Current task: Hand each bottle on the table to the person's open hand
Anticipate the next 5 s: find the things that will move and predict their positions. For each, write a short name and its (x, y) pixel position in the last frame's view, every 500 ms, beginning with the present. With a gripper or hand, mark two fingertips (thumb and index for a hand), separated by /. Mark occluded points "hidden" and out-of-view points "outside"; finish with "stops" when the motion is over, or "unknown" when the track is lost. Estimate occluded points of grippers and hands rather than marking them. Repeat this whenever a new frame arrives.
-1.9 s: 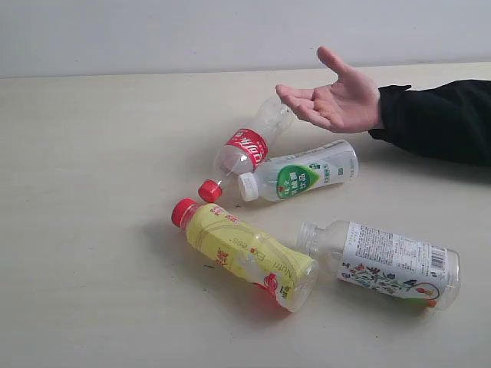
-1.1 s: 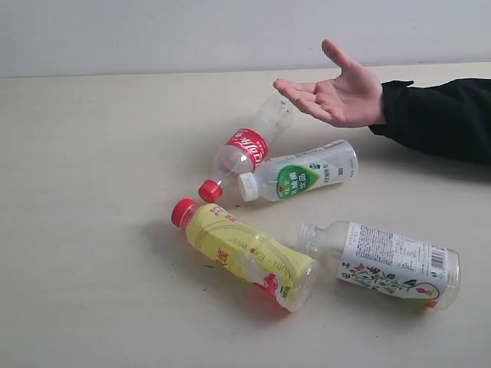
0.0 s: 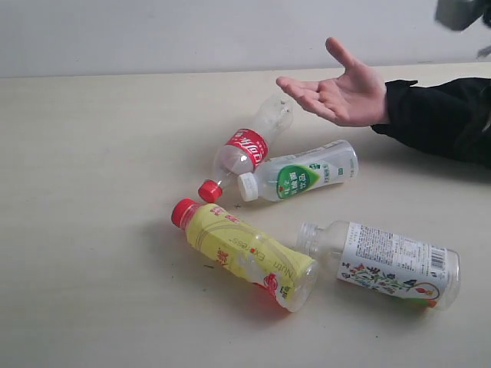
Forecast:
person's hand: (330, 41)/(278, 79) (329, 41)/(280, 79) (328, 44)/(279, 81) (328, 43)/(280, 81) (328, 43)/(281, 80) (328, 42)/(281, 80) (329, 37)/(279, 66) (335, 36)/(284, 54) (334, 37)/(285, 52) (339, 24)/(292, 42) (346, 12)/(304, 31)
robot's right gripper: (463, 150)/(474, 139) (399, 231)/(422, 184) (395, 263)/(412, 218) (396, 277)/(415, 234) (425, 286)/(441, 229) (388, 258)/(402, 196) (381, 277)/(386, 216) (378, 293)/(380, 233) (379, 290)/(379, 240) stops

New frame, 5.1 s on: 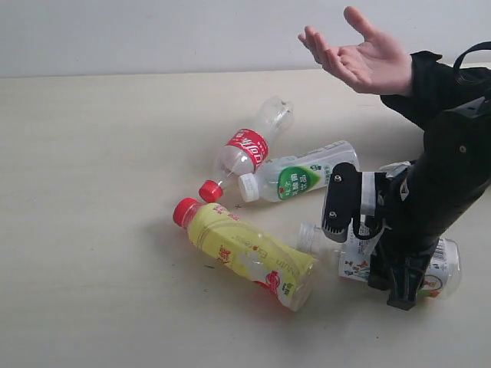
clear bottle with white floral label: (383, 257) (385, 238) (410, 177) (426, 114) (430, 48) (417, 20) (379, 52) (357, 66) (354, 70) (352, 71) (351, 73)
person's hand: (348, 9)/(306, 28) (351, 5)/(311, 21) (348, 7)/(310, 24) (345, 11)/(307, 29) (342, 18)/(303, 37) (342, 21)/(303, 39) (348, 20)/(309, 31) (348, 22)/(307, 35) (348, 24)/(305, 40) (348, 24)/(304, 41) (348, 25)/(303, 44)
robot's right gripper: (377, 286)/(380, 239) (378, 267)/(382, 218) (394, 166)/(433, 124) (415, 142)/(467, 110) (410, 1)/outside (398, 25)/(448, 5) (343, 91)/(381, 77) (325, 82)/(364, 73) (325, 80)/(364, 71) (322, 79)/(365, 69) (327, 59)/(371, 49)

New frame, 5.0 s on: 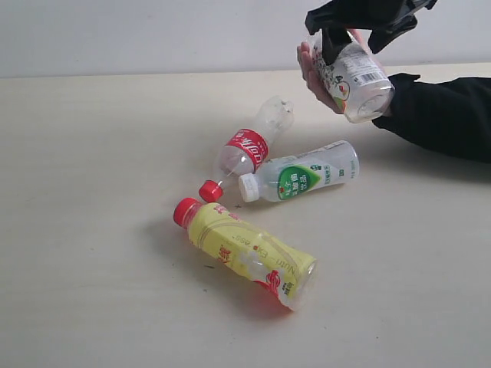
clear bottle with white floral label: (351, 73) (350, 73) (368, 52) hidden hidden hidden hidden hidden hidden hidden hidden
person's hand: (348, 25)/(303, 44) (348, 23)/(303, 45) (365, 2)/(325, 21) outside outside outside outside outside (330, 43)/(280, 84) (328, 46)/(277, 89) (327, 50)/(274, 94)
robot's right gripper: (327, 59)/(371, 49) (391, 6)/(392, 5) outside outside outside outside outside outside outside outside (339, 143)/(364, 133)

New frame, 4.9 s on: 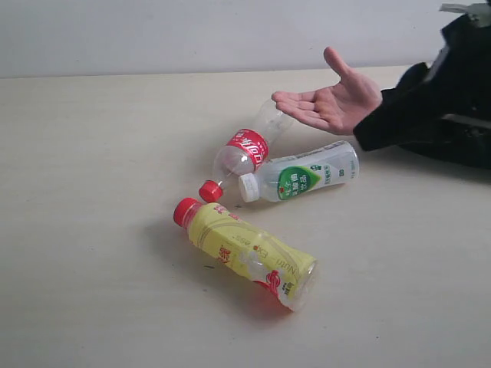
yellow bottle with red cap: (247, 251) (247, 251) (247, 251) (247, 251) (248, 251) (248, 251) (249, 243) (250, 228) (249, 194) (328, 75) (399, 81)
person's hand: (327, 50)/(273, 94) (326, 52)/(275, 94) (323, 52)/(278, 94) (324, 53)/(278, 94) (324, 53)/(278, 94) (323, 54)/(278, 94) (323, 54)/(278, 93) (324, 54)/(279, 93) (324, 54)/(279, 92) (324, 55)/(282, 87) (323, 55)/(283, 86)
robot's right gripper: (362, 134)/(381, 125) (241, 132)/(267, 136) (236, 218)/(271, 179) (243, 251)/(274, 210) (243, 261)/(276, 218) (242, 279)/(273, 235) (242, 287)/(272, 243) (251, 293)/(277, 256) (239, 230)/(271, 193) (299, 113)/(344, 83) (369, 110)/(415, 91)

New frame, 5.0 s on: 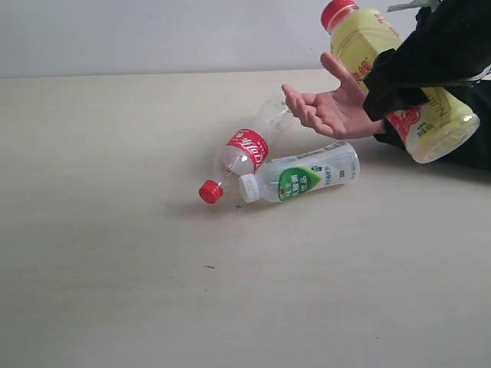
yellow bottle with red cap: (399, 81) (367, 76) (352, 81) (344, 85) (344, 84) (345, 83) (354, 74) hidden hidden hidden hidden
person's hand: (323, 55)/(283, 86) (330, 49)/(295, 69) (334, 48)/(298, 67) (338, 48)/(299, 68) (338, 47)/(300, 66) (341, 43)/(301, 64) (351, 29)/(312, 52) outside outside outside outside
robot's right gripper: (369, 110)/(415, 91) (344, 106)/(384, 92) (324, 102)/(362, 91) (322, 107)/(359, 96) (319, 105)/(361, 94) (320, 88)/(364, 76) (392, 42)/(393, 42) outside outside outside outside

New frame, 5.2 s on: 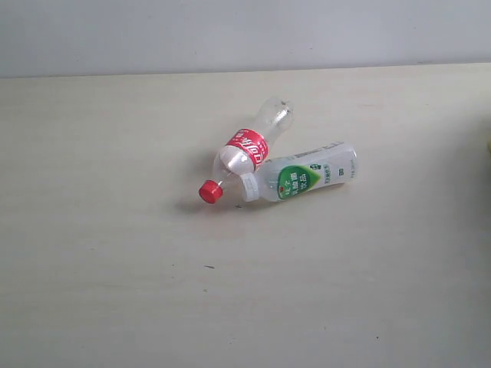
robot's right gripper: outside outside outside outside (412, 127)/(413, 127) (390, 115)/(396, 111) (364, 166)/(376, 133) (325, 192)/(327, 148) (318, 182)/(313, 136) (322, 180)/(309, 132) (317, 187)/(303, 142)

